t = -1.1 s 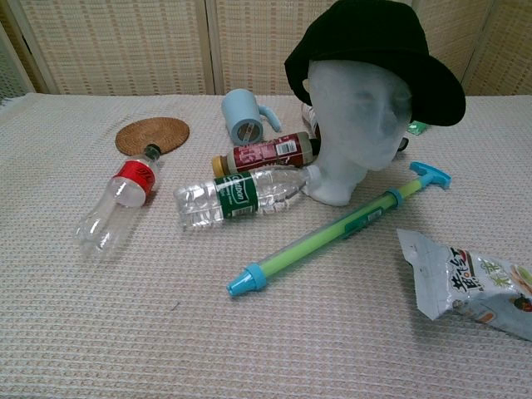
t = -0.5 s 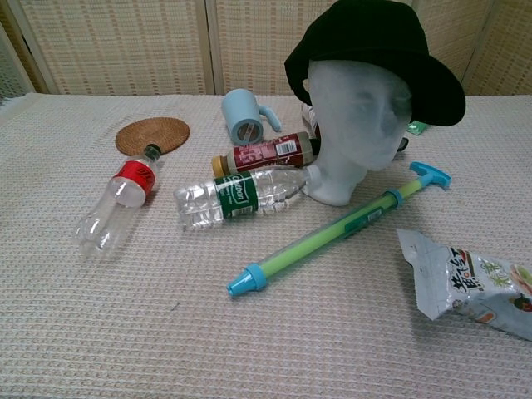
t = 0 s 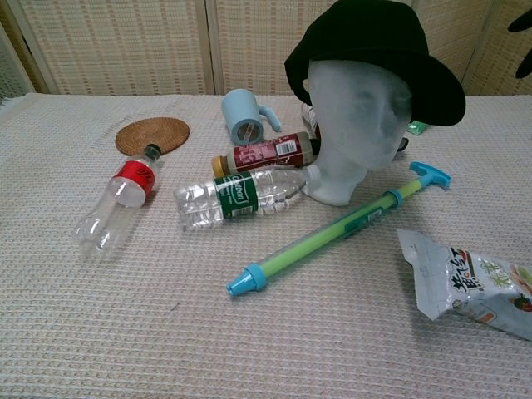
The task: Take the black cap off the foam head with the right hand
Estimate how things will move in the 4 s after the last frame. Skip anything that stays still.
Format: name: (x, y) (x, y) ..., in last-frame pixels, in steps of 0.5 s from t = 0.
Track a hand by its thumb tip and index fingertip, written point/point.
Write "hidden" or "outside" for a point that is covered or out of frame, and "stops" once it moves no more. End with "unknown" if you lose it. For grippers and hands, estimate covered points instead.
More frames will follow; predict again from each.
black baseball cap: (374, 55) (373, 56) (379, 53) (394, 41) (399, 40) (427, 47) (472, 81) (485, 127) (480, 147)
right robot hand: (517, 76)/(509, 29) (453, 117)/(426, 42) (420, 82)/(419, 35) (431, 40)/(434, 7) outside outside outside outside (485, 140)/(461, 116)

